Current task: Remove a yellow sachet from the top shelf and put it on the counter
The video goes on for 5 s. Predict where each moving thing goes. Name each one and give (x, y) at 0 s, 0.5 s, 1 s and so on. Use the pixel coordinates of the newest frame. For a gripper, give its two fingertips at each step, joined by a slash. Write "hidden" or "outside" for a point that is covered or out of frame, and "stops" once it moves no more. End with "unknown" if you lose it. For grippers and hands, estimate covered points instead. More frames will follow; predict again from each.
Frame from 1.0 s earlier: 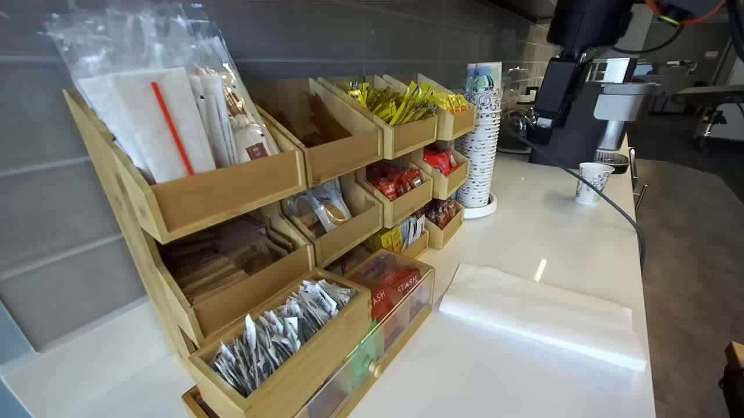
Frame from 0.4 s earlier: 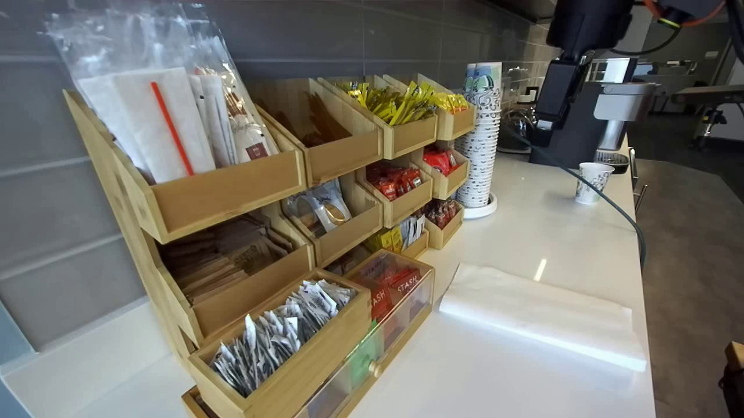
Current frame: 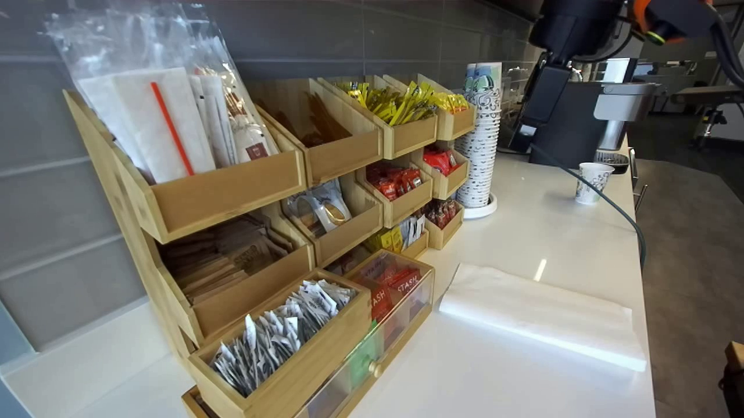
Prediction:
yellow sachet: (393, 109) (393, 109) (393, 109) (393, 109) (393, 109) (393, 109) (393, 110) (393, 111) (390, 102) (395, 83) (414, 82)
gripper: (520, 130)/(517, 150) (481, 119)/(491, 140) (480, 119)/(491, 140) (454, 104)/(466, 129) (426, 97)/(443, 129) (408, 92)/(432, 126) (401, 103)/(416, 124) (406, 109)/(407, 111) (402, 91)/(402, 92) (409, 58)/(409, 58) (425, 61)/(425, 62)

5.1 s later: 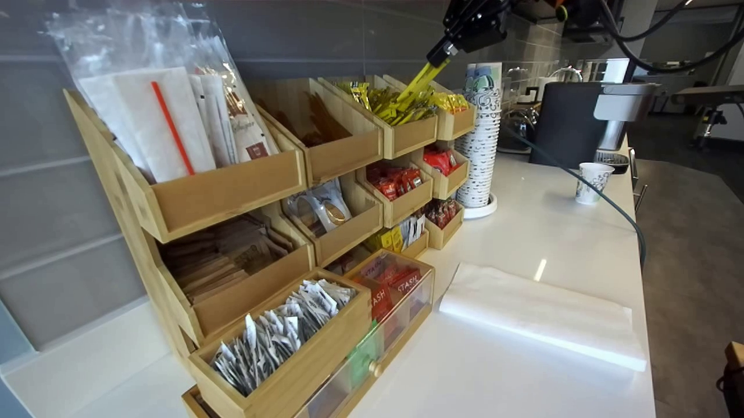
yellow sachet: (420, 84) (443, 84) (486, 103) (532, 124) (569, 153) (579, 195) (576, 202) (572, 208) (556, 230) (535, 259) (535, 259)
gripper: (432, 63)/(432, 63) (458, 62)/(458, 62) (503, 11)/(503, 12) (548, 57)/(548, 57) (579, 134)/(580, 135) (585, 179)/(586, 179) (581, 199)/(581, 199) (572, 202)/(583, 211) (564, 191)/(589, 210) (553, 189)/(580, 208) (549, 173)/(574, 192)

